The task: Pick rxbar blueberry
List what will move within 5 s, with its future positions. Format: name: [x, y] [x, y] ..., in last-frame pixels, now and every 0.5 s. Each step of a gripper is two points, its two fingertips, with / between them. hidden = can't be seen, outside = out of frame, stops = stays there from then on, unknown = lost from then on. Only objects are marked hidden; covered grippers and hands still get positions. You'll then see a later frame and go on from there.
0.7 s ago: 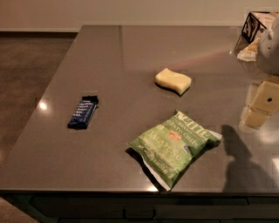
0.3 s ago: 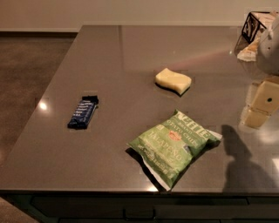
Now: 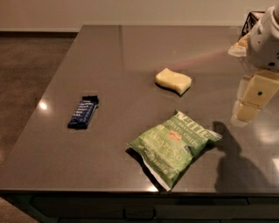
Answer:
dark blue RXBAR blueberry bar: [84, 112] [84, 112] [84, 112] [84, 112] [84, 112] [84, 112] [84, 112] [84, 112] [83, 113] [84, 110] [90, 98]
robot gripper: [238, 124]/[230, 53] [205, 116]/[188, 49] [173, 113]/[144, 52] [145, 116]/[105, 62] [124, 121]/[76, 77] [118, 122]/[71, 83] [113, 123]/[66, 90] [106, 124]/[66, 98] [97, 120]/[74, 104] [91, 113]/[81, 104] [95, 100]/[89, 93]

